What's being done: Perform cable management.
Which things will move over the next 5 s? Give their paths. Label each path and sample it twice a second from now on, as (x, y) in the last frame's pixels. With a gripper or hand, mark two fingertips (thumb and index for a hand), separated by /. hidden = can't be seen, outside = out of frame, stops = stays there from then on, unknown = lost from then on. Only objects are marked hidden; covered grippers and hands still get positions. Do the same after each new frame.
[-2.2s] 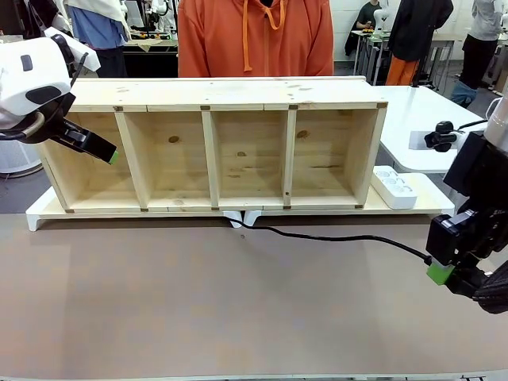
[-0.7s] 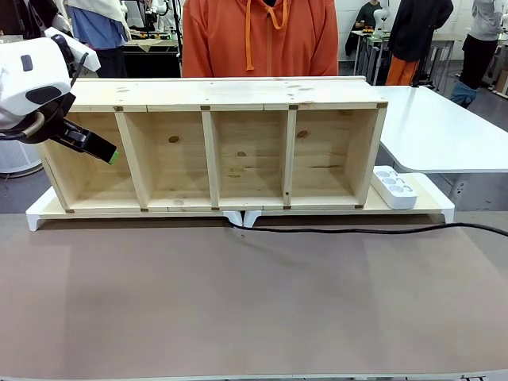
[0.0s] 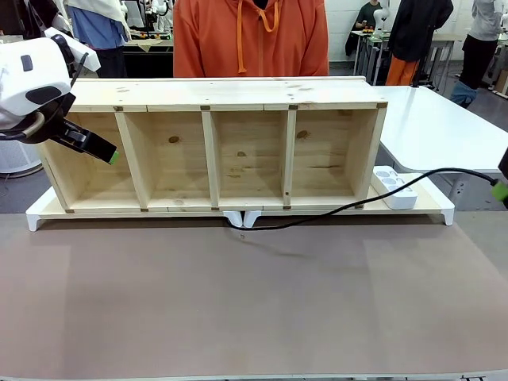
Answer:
black power cable with plug: (371, 199) (367, 179) (365, 175) (364, 175) (357, 172) (352, 159) (351, 161) (350, 163) (348, 177) (349, 186) (349, 186)
robot's right gripper: outside/(495, 195) (497, 165)/(479, 162) (494, 159)/(475, 156) (493, 160)/(474, 157) (466, 157)/(450, 155) (462, 138)/(445, 136) (468, 126)/(451, 124) (456, 119)/(440, 117) (440, 126)/(424, 125) (432, 130)/(416, 129) (430, 128)/(415, 127)

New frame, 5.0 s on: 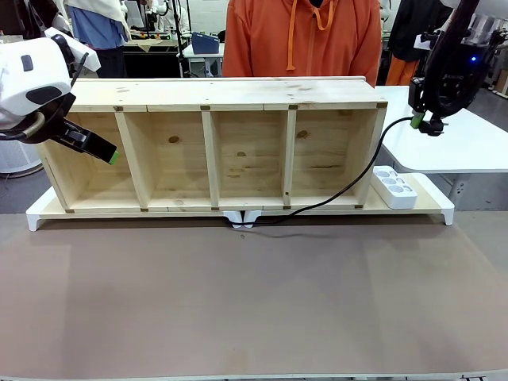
black power cable with plug: (349, 186) (349, 186) (347, 176) stops
robot's right gripper: (430, 128)/(415, 127) (431, 129)/(416, 128) (432, 116)/(417, 115) (420, 116)/(406, 116) (419, 115)/(405, 114) (420, 116)/(406, 115) (420, 116)/(406, 115) (420, 116)/(406, 115) (420, 116)/(406, 115) (420, 116)/(406, 115) (429, 113)/(400, 112)

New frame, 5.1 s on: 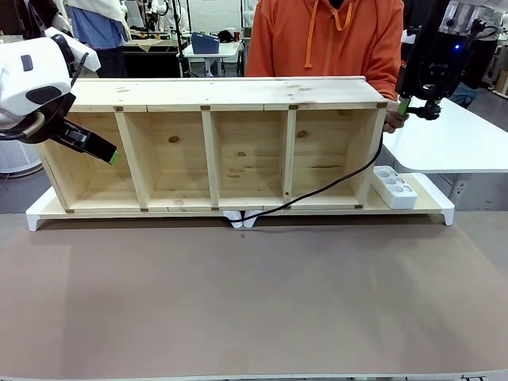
black power cable with plug: (346, 177) (343, 184) (340, 189) (344, 188) (337, 209) (353, 202) (356, 210) (340, 258) (330, 273) (337, 267) (341, 273)
human hand: (394, 107)/(405, 117) (395, 125)/(409, 138) (397, 136)/(412, 150) (402, 119)/(414, 129) (402, 126)/(394, 135) (429, 142)/(435, 154) (439, 151)/(443, 163) (422, 139)/(425, 149) (406, 127)/(403, 137) (399, 127)/(404, 137) (383, 157)/(393, 168)

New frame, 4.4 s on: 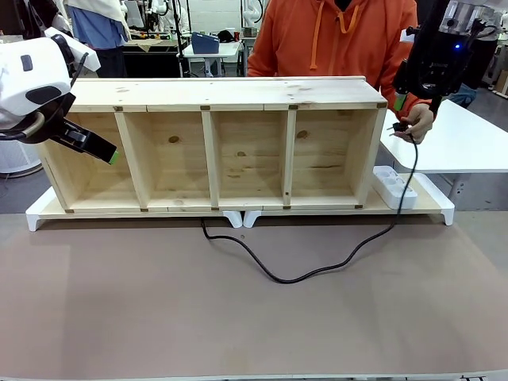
black power cable with plug: (337, 266) (341, 272) (342, 274) stops
human hand: (402, 121)/(406, 131) (387, 151)/(395, 162) (384, 165)/(396, 175) (385, 174)/(399, 183) (384, 175)/(399, 182) (384, 175)/(399, 182) (385, 175)/(398, 183) (385, 176)/(396, 184) (384, 177)/(395, 185) (383, 179)/(397, 187) outside

